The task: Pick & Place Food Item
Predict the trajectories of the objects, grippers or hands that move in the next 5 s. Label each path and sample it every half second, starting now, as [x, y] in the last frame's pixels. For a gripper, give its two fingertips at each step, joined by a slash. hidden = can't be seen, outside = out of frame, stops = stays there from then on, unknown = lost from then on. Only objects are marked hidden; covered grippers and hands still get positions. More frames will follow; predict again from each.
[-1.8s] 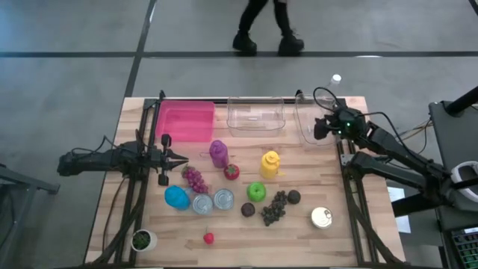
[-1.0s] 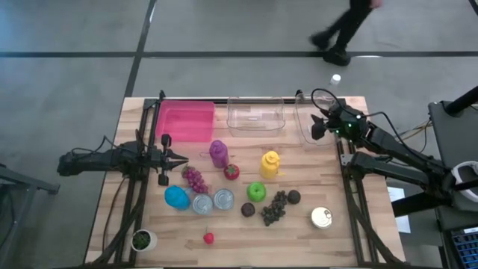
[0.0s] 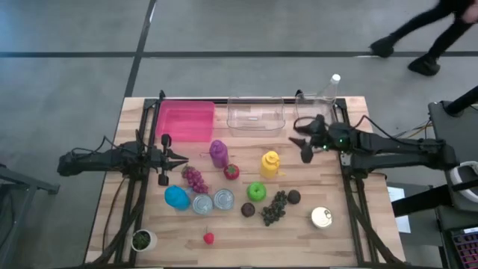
robot's left gripper: [189, 160]/[189, 162] [189, 160]/[189, 162] [189, 160]/[189, 162] [189, 160]/[189, 162] [189, 160]/[189, 162] [189, 160]/[189, 162] [180, 151]/[180, 153] [184, 146]/[184, 148] [180, 142]/[180, 144] [185, 146]/[186, 148] [188, 143]/[190, 148]
robot's right gripper: [288, 139]/[292, 130] [276, 161]/[277, 150] [266, 169]/[267, 158] [265, 182]/[265, 170] stops

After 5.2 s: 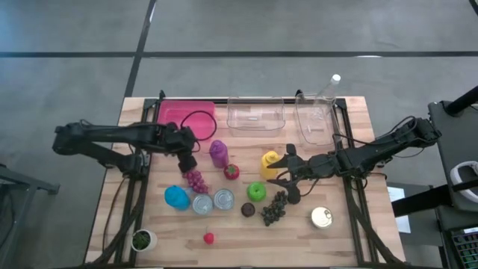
robot's left gripper: [189, 147]/[192, 152] [195, 162]/[197, 167] [193, 165]/[196, 170] [190, 167]/[193, 171] [188, 168]/[191, 172] [188, 166]/[191, 171] [192, 172]/[194, 176] [190, 172]/[192, 178] stops

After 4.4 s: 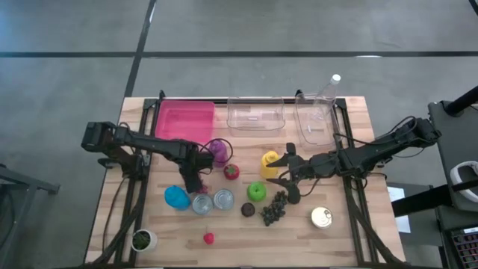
purple grape bunch: [196, 181] [196, 180] [196, 179] [192, 172] [186, 162] hidden hidden hidden [176, 127] stops
robot's left gripper: [190, 174]/[192, 179] [190, 176]/[190, 176] [191, 174]/[191, 175] [190, 169]/[190, 169] [179, 141]/[179, 141] [172, 116]/[172, 116] [170, 115]/[170, 115] [173, 118]/[174, 119] [171, 119]/[177, 120] [173, 116]/[180, 117] [181, 119]/[186, 122]

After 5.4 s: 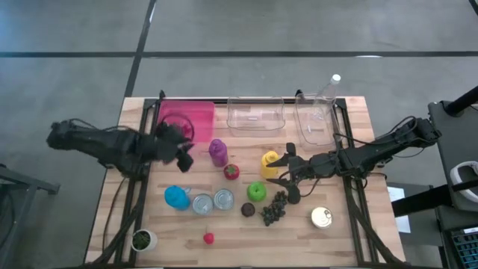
robot's left gripper: [191, 140]/[195, 145] [199, 162]/[201, 168] [205, 167]/[208, 173] stops
robot's right gripper: [266, 179]/[266, 167] [266, 179]/[266, 167] [266, 179]/[266, 167] [267, 179]/[267, 167] [285, 201]/[282, 189] [295, 220]/[293, 209] [300, 222]/[303, 213] [308, 229]/[312, 221] [309, 225]/[314, 217] [308, 224]/[313, 216] [306, 222]/[311, 214]

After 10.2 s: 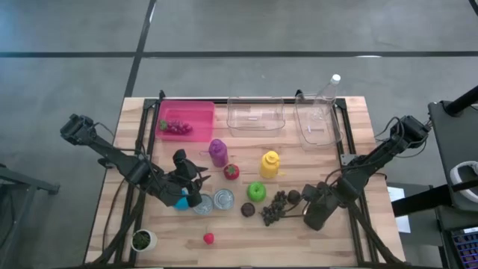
shiny tin can: hidden [320, 214] [323, 214] [327, 216] [327, 217] hidden hidden hidden hidden hidden [304, 193]
dark round fruit: [294, 197] [294, 197] [294, 197] [294, 197] [294, 197] [293, 197] [292, 196] [291, 195] [289, 193] [285, 186] [283, 181]
robot's right gripper: [305, 216]/[309, 207] [306, 214]/[310, 205] [306, 211]/[310, 202] [307, 209]/[311, 200] [312, 212]/[317, 203] [323, 218]/[329, 209] [321, 215]/[328, 207] [311, 204]/[318, 196] [302, 192]/[309, 184] [302, 191]/[309, 183] [307, 199]/[314, 192]

